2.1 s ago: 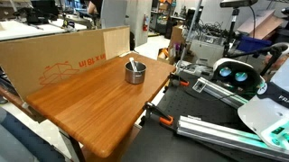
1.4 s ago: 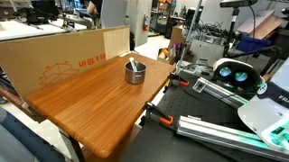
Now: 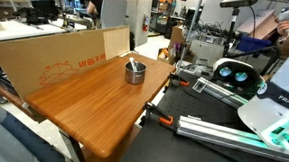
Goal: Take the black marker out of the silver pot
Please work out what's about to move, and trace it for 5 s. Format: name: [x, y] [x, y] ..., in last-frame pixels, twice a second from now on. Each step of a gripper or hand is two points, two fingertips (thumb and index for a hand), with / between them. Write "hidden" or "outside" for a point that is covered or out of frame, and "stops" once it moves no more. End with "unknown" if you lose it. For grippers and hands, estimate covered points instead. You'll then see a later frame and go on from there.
operator's hand: [279, 23]/[276, 19] [269, 31]/[265, 31] [260, 40]/[253, 43] [251, 44]/[243, 49] [247, 43]/[239, 48] [253, 39]/[244, 44] [256, 37]/[247, 41] [260, 35]/[250, 39] stops
gripper: [183, 1]/outside [181, 26]/[170, 24] [175, 40]/[163, 41] [167, 50]/[154, 52] [155, 53]/[141, 55] [148, 56]/[133, 58] [148, 56]/[133, 58] [148, 56]/[133, 58] [148, 57]/[134, 59] [147, 61]/[132, 63] [144, 61]/[131, 63]

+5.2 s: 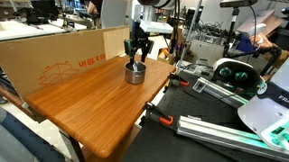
black and white marker: [135, 68] [137, 68] [138, 68] [137, 68] [136, 68] [134, 68] [135, 68] [135, 68] [133, 63] [134, 59] [142, 60]
operator's hand: [260, 34]/[250, 38] [260, 33]/[250, 37] [260, 31]/[250, 35] [261, 30]/[251, 34] [261, 29]/[251, 33] [260, 30]/[250, 34] [261, 30]/[250, 33] [261, 28]/[250, 33] [261, 22]/[251, 26] [258, 21]/[248, 24] [252, 30]/[243, 32]
gripper: [142, 62]/[132, 63] [139, 62]/[135, 63] [139, 62]/[135, 63] [137, 57]/[132, 58] [137, 56]/[131, 56] [141, 55]/[127, 56] [137, 59]/[125, 61] [133, 61]/[130, 62] [132, 58]/[129, 58] [128, 40]/[124, 40] [139, 36]/[136, 37]

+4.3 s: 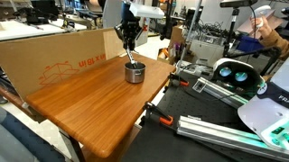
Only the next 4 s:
black and white marker: [131, 58] [138, 59] [145, 61] [152, 62] [153, 66] stops
operator's hand: [261, 17]/[251, 20] [255, 26]/[246, 29] [249, 34]/[240, 37] [242, 43]/[235, 45] [240, 49]/[233, 52] [240, 48]/[233, 52] [241, 47]/[233, 51] [249, 34]/[241, 37] [254, 26]/[245, 28]
gripper: [129, 48]/[126, 49] [131, 34]/[128, 35] [147, 41]/[144, 42] [150, 54]/[147, 54] [149, 61]/[146, 61] [149, 64]/[146, 64] [152, 63]/[143, 65] [149, 58]/[137, 61] [138, 37]/[125, 38]

